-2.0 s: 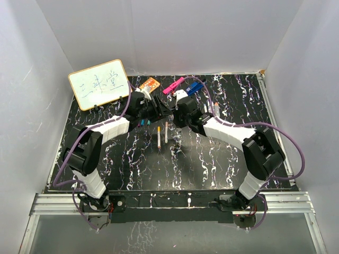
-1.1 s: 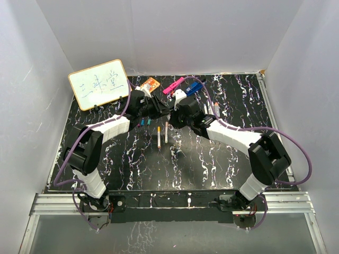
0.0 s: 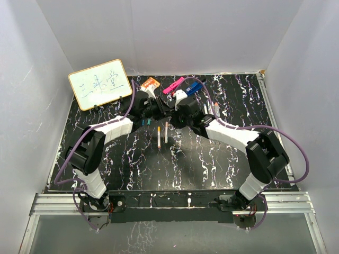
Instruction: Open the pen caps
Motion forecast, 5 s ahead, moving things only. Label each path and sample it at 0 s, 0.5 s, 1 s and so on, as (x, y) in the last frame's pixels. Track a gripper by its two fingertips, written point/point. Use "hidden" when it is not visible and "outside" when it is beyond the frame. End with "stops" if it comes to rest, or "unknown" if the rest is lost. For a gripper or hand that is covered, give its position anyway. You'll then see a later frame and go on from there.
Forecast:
robot's left gripper: (175, 113)/(176, 112) (173, 110)/(174, 109) (144, 88)/(145, 87) (136, 109)/(138, 108) (133, 122)/(135, 121) (133, 124)/(135, 123) (132, 128)/(133, 127) (130, 126)/(132, 126) (132, 124)/(133, 124) (131, 124)/(135, 123) (128, 122)/(134, 120)
robot's right gripper: (171, 122)/(173, 121) (171, 121)/(173, 120) (178, 128)/(180, 127) (178, 116)/(181, 115) (186, 113)/(188, 112) (186, 113)/(188, 113) (184, 113)/(187, 112) (181, 113)/(189, 111) (174, 106)/(183, 103) (165, 121)/(174, 118) (163, 129)/(172, 126)

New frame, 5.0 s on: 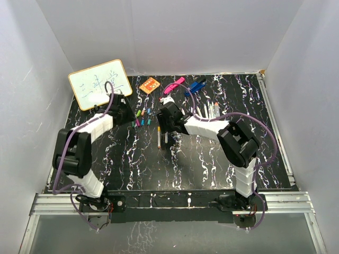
white pen with peach tip: (166, 133) (166, 133) (169, 132) (170, 129) (166, 124) (165, 125) (164, 125) (165, 125) (165, 125) hidden hidden
robot's left gripper: (128, 121)/(134, 118) (119, 111)/(133, 105) (124, 111)/(137, 106) (144, 126)/(153, 119) (157, 118)/(165, 112) (160, 118)/(165, 114) (161, 117)/(164, 114) (163, 115)/(164, 114) (166, 117)/(167, 116) (166, 117)/(167, 116) (153, 99)/(154, 98)
robot's right gripper: (162, 129)/(171, 126) (164, 133)/(171, 131) (169, 132)/(170, 131) (168, 125)/(170, 124) (164, 123)/(166, 123) (163, 124)/(164, 123) (163, 126)/(164, 125) (161, 127)/(167, 123) (160, 127)/(168, 123) (163, 126)/(166, 124) (168, 130)/(171, 128)

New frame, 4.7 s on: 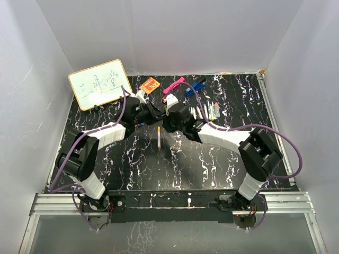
robot's left gripper: (165, 116)/(166, 115) (138, 88)/(139, 87) (134, 110)/(135, 109) (129, 123)/(130, 122) (127, 127)/(129, 126) (127, 131)/(128, 130) (128, 126)/(129, 125) (128, 125)/(129, 124) (125, 126)/(129, 123) (112, 107)/(120, 103) (118, 110)/(125, 106)
robot's right gripper: (163, 125)/(166, 124) (172, 133)/(175, 132) (171, 123)/(174, 122) (177, 114)/(179, 113) (176, 113)/(179, 113) (173, 114)/(182, 110) (168, 107)/(179, 103) (159, 128)/(169, 124) (155, 139)/(165, 134) (154, 137)/(163, 133) (160, 135)/(162, 134)

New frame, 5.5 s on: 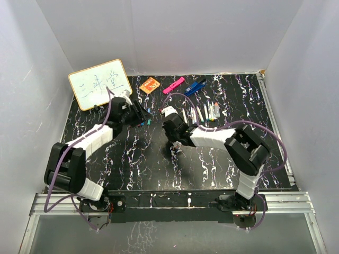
white pen with yellow tip: (171, 138) (168, 130) (168, 130) (168, 130) (167, 130) hidden hidden hidden hidden (171, 118) (172, 118)
robot's left gripper: (145, 119)/(152, 116) (158, 121)/(164, 118) (162, 121)/(168, 117) (166, 119)/(167, 118) (167, 119)/(168, 118) (168, 120)/(169, 119) (167, 118)/(168, 118) (157, 95)/(158, 94) (140, 101)/(142, 100) (128, 115)/(129, 114) (124, 123)/(126, 122)
robot's right gripper: (169, 136)/(171, 135) (166, 128)/(168, 127) (166, 127)/(168, 126) (166, 126)/(168, 125) (161, 130)/(172, 124) (163, 128)/(168, 126) (165, 128)/(167, 126) (171, 134)/(174, 133) (169, 124)/(172, 123) (169, 116)/(171, 115) (170, 114)/(173, 113)

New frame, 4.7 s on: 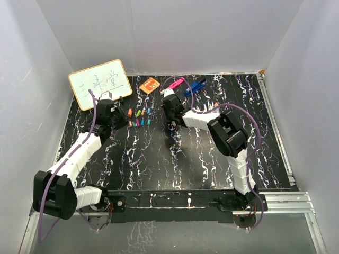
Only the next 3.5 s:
robot's left gripper: (126, 119)/(128, 118) (122, 123)/(124, 122) (122, 129)/(124, 128) (123, 129)/(124, 128) (123, 127)/(126, 125) (118, 128)/(129, 122) (117, 128)/(132, 120) (114, 144)/(128, 135)
robot's right gripper: (169, 115)/(171, 114) (171, 114)/(173, 113) (168, 114)/(176, 111) (166, 106)/(179, 101) (174, 98)/(193, 93) (184, 109)/(203, 105) (186, 129)/(204, 127) (191, 147)/(208, 147)

